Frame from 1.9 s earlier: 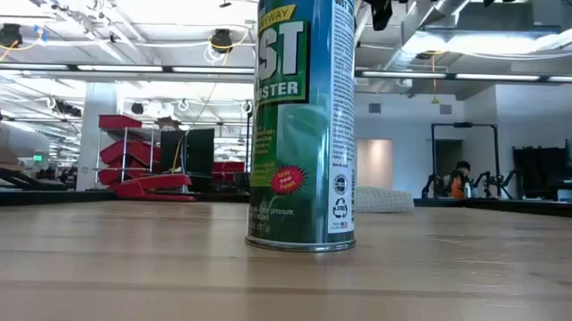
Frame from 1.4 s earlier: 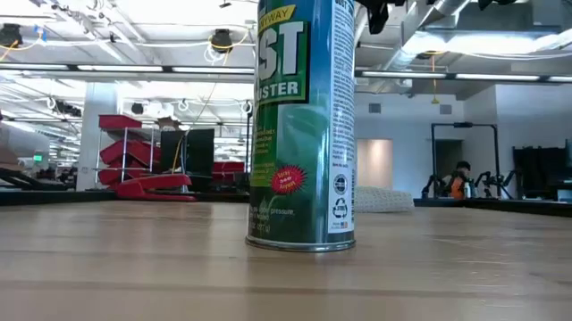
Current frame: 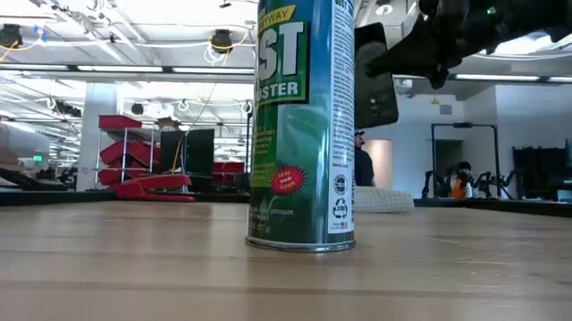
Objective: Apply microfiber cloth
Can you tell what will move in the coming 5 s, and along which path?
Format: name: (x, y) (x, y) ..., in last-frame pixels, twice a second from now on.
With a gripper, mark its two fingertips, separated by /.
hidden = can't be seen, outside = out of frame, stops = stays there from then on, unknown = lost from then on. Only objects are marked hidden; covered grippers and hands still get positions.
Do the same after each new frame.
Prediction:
black smartphone: (369, 77) (370, 73) (370, 68) (371, 65) stops
right gripper: (366, 67)/(367, 71) (368, 62)/(370, 66) (371, 57)/(373, 61) (374, 53)/(375, 56) stops

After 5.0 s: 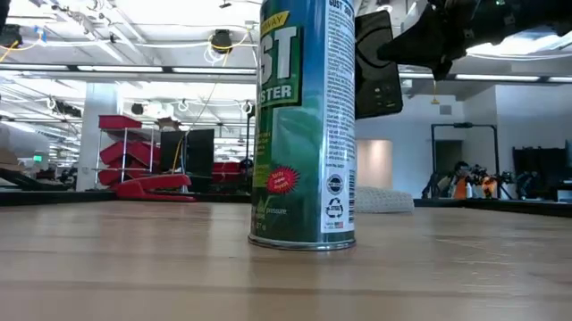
green aerosol duster can: (305, 117) (305, 117) (305, 117) (317, 117) (331, 117) stops
black smartphone: (374, 65) (383, 72) (386, 74) (389, 68) (392, 60) (408, 75) (416, 82) (418, 84) (420, 86) stops
left gripper: outside outside outside outside (331, 67)/(357, 62) (313, 112)/(346, 108) (303, 146)/(340, 142) (299, 175)/(338, 172) (303, 195)/(333, 194) (310, 200)/(325, 199) (315, 198)/(323, 197)
right gripper: (376, 53)/(378, 56) (387, 59)/(389, 62) (390, 60)/(392, 64) (393, 55)/(394, 58) (395, 48)/(397, 51) (413, 61)/(415, 64) (421, 70)/(422, 73) (422, 73)/(424, 76) (426, 73)/(428, 77) stops

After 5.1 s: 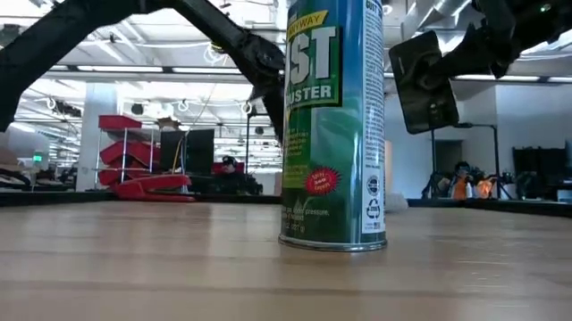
black smartphone: (424, 83) (427, 80) (397, 57) (382, 45) hidden hidden hidden hidden (381, 34) (381, 36) (379, 50)
light gray microfiber cloth: (352, 198) (347, 147) (391, 49) (406, 58) (391, 44) (400, 66) (406, 83) (383, 66) (359, 45) (349, 40) (384, 47)
left gripper: (316, 197)/(323, 197) (347, 120)/(354, 120) (377, 33)/(383, 34) (399, 21)/(405, 22) (388, 8)/(394, 10) (397, 20)/(403, 22) (401, 32)/(408, 33) (379, 25)/(385, 26) (350, 13)/(357, 15) (344, 13)/(350, 15) (380, 21)/(386, 23)
right gripper: (429, 70)/(431, 73) (433, 68)/(435, 71) (401, 44)/(403, 48) (386, 34)/(388, 37) (386, 31)/(388, 34) (385, 27)/(387, 31) (386, 23)/(388, 26) (387, 22)/(388, 25) (383, 25)/(385, 28) (382, 27)/(384, 31) (384, 41)/(386, 44)

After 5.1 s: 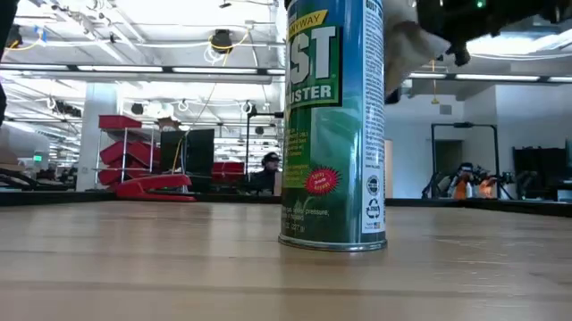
black smartphone: (378, 54) (375, 46) (375, 45) (374, 45) (378, 49) (384, 61) (412, 113) (430, 152) (433, 163) (432, 176) (431, 190)
light gray microfiber cloth: (393, 49) (377, 40) (395, 34) (386, 34) (317, 92) (254, 148) (235, 177) (234, 179) (233, 181) (228, 185) (225, 192)
left gripper: (389, 23)/(395, 25) (374, 14)/(380, 16) (393, 5)/(399, 7) (383, 5)/(390, 7) (315, 52)/(321, 51) (252, 105)/(256, 101) (225, 149)/(230, 145) (219, 155)/(223, 152) (216, 160)/(221, 156) (198, 172)/(203, 167) (194, 173)/(202, 166)
right gripper: (384, 44)/(386, 47) (382, 40)/(384, 44) (382, 39)/(384, 43) (382, 39)/(384, 43) (384, 41)/(386, 44) (388, 50)/(390, 54) (414, 98)/(416, 102) (430, 136)/(432, 139) (433, 150)/(434, 153) (435, 162)/(428, 156) (434, 176)/(426, 163)

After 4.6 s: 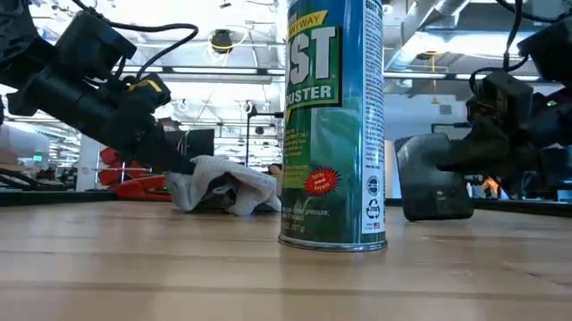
black smartphone: (432, 178) (431, 193) (433, 207) (436, 214) stops
light gray microfiber cloth: (227, 186) (225, 194) stops
left gripper: (194, 174)/(199, 169) (193, 172)/(203, 166) (193, 169)/(204, 161) (184, 137)/(193, 130) (165, 79)/(170, 72) (152, 75)/(157, 70) (142, 72)/(148, 67) (136, 69)/(141, 64) (129, 65)/(134, 61) stops
right gripper: (435, 165)/(426, 157) (434, 178)/(426, 165) (430, 182)/(423, 167) (425, 153)/(420, 145) (426, 102)/(425, 99) (440, 58)/(440, 60) (446, 59)/(446, 63) (445, 89)/(445, 93) (444, 119)/(444, 123) stops

